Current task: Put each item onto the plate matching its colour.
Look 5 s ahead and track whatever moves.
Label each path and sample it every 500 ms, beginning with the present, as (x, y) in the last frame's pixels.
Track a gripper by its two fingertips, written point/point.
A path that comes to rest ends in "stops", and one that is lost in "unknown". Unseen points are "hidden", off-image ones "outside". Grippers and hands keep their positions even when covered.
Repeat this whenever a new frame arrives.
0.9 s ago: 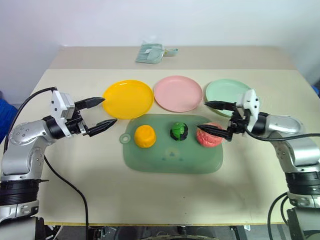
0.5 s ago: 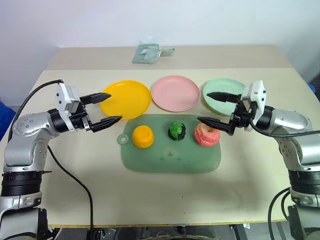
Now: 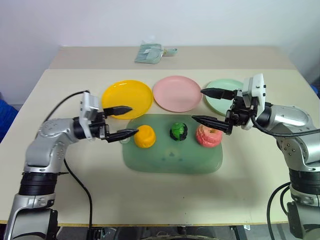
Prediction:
yellow toy pepper: (145, 136) (145, 136) (144, 128) (132, 91) stops
green and black toy vegetable: (178, 131) (178, 131) (178, 131) (178, 131) (178, 131) (178, 131) (178, 131) (174, 122) (169, 110) (219, 85) (222, 90)
left gripper: (133, 109)/(139, 130) (145, 118)/(150, 140) (146, 115)/(153, 134) (130, 83)/(143, 96) (120, 78)/(136, 87) (131, 93)/(140, 111) (136, 111)/(141, 134) (137, 113)/(142, 136) (138, 110)/(144, 133) (139, 103)/(147, 125) (141, 106)/(148, 128)
right gripper: (200, 91)/(191, 116) (201, 107)/(195, 133) (200, 103)/(193, 129) (197, 88)/(185, 111) (189, 83)/(176, 104) (184, 98)/(175, 120) (176, 112)/(170, 135) (172, 109)/(165, 128) (169, 101)/(160, 115) (220, 77)/(211, 87) (227, 55)/(211, 66)

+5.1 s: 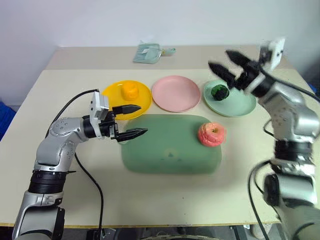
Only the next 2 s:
pinkish red apple: (212, 134) (212, 134) (213, 134) (198, 115) (180, 89)
left gripper: (141, 107)/(148, 130) (142, 109)/(148, 131) (143, 110)/(149, 133) (136, 104)/(146, 125) (128, 97)/(142, 115)
right gripper: (226, 51)/(208, 63) (213, 99)/(204, 118) (211, 122)/(207, 143) (200, 102)/(191, 118) (186, 75)/(171, 88)

